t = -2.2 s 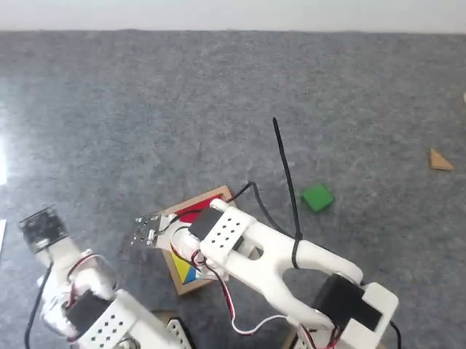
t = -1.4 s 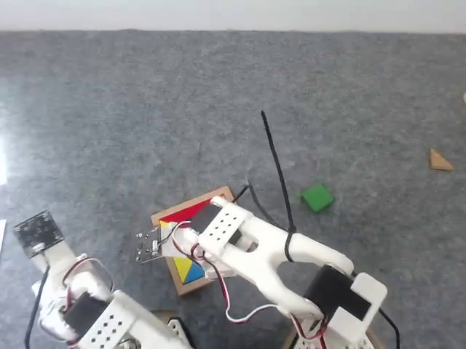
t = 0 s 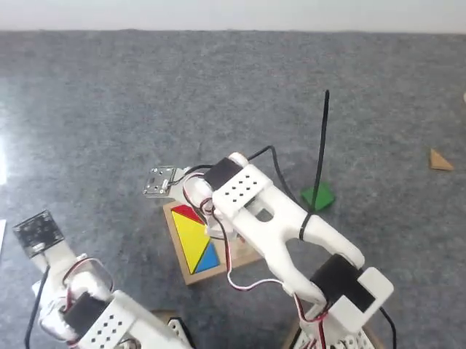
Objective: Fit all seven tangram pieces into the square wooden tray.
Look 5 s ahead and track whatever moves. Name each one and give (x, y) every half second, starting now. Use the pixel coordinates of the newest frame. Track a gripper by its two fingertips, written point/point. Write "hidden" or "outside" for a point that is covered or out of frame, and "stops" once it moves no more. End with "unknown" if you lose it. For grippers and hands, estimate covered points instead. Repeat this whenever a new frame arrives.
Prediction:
purple triangle: (245, 228) (250, 229) (250, 230) (251, 231) (251, 233) (248, 238) (240, 243) stops
right gripper: (250, 232)/(238, 223) (253, 229)/(242, 219) (254, 230)/(244, 219) (255, 230)/(245, 219) (255, 232)/(245, 222) (253, 241)/(242, 231) (246, 237)/(235, 234) (245, 230)/(233, 233) (248, 230)/(237, 227) (245, 219)/(235, 212) (248, 205)/(240, 195)

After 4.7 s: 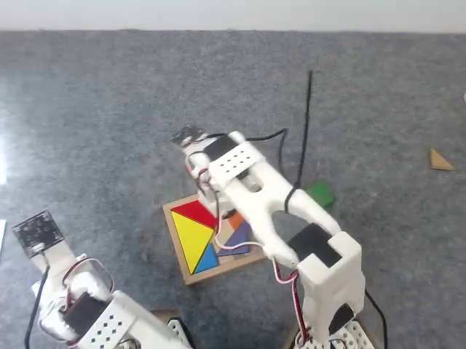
right gripper: (244, 212)/(235, 203) (251, 200)/(244, 190) (240, 227)/(231, 218) (238, 240)/(229, 230) (242, 244)/(233, 234) (252, 241)/(243, 232) (261, 239)/(252, 229) (268, 237)/(259, 227) (262, 234)/(254, 224) (242, 225)/(234, 215) (239, 226)/(231, 216)

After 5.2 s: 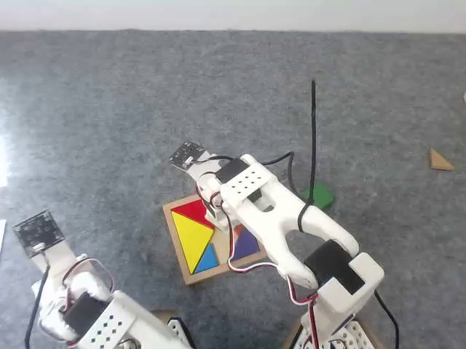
purple triangle: (244, 246) (244, 246) (243, 246) (243, 246) (243, 246) (243, 246) (243, 246) (243, 246) (244, 246) (247, 239) (248, 238)
right gripper: (238, 226)/(230, 216) (238, 222)/(231, 212) (237, 224)/(229, 214) (217, 242)/(208, 233) (241, 235)/(233, 225) (258, 231)/(251, 221) (248, 239)/(240, 229) (237, 246)/(229, 236) (235, 235)/(227, 224) (243, 215)/(237, 205) (233, 241)/(225, 231)

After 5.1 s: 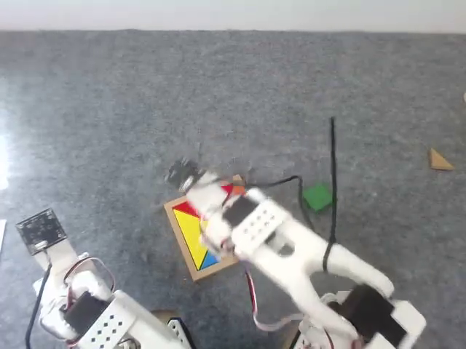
right gripper: (229, 248)/(221, 238) (213, 261)/(205, 252) (211, 258)/(202, 249) (217, 255)/(208, 246) (215, 261)/(203, 252) (214, 265)/(200, 256) (222, 254)/(208, 243) (226, 250)/(213, 239) (220, 255)/(205, 245) (218, 257)/(203, 250) (219, 257)/(205, 250)

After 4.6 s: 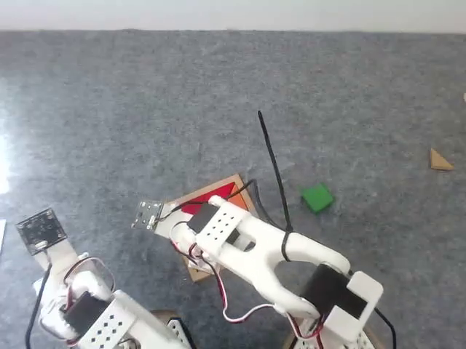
right gripper: (218, 257)/(203, 250) (220, 256)/(205, 250) (222, 252)/(208, 246) (225, 247)/(210, 241) (225, 238)/(211, 230) (217, 249)/(203, 238) (215, 253)/(202, 243) (218, 252)/(205, 242) (221, 250)/(208, 241) (220, 256)/(207, 248) (219, 260)/(206, 253)

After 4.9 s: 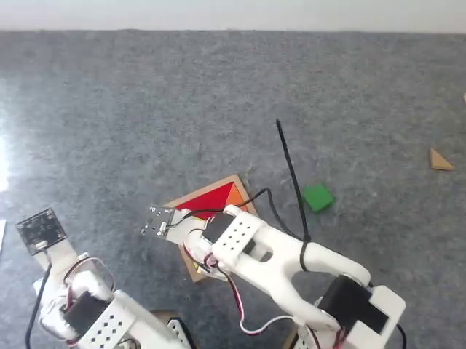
small blue triangle: (213, 248) (213, 247) (213, 246) (214, 241) (215, 186) (200, 142) stops
green square: (317, 198) (317, 198) (317, 198) (317, 198) (317, 198) (317, 198) (317, 198) hidden hidden (299, 198) (300, 196)
right gripper: (218, 261)/(206, 254) (220, 255)/(207, 248) (220, 249)/(208, 242) (220, 245)/(208, 236) (234, 212)/(221, 199) (260, 196)/(248, 180) (312, 199)/(298, 181) (323, 212)/(305, 192) (319, 211)/(306, 194) (312, 209)/(300, 190) (310, 205)/(297, 188)

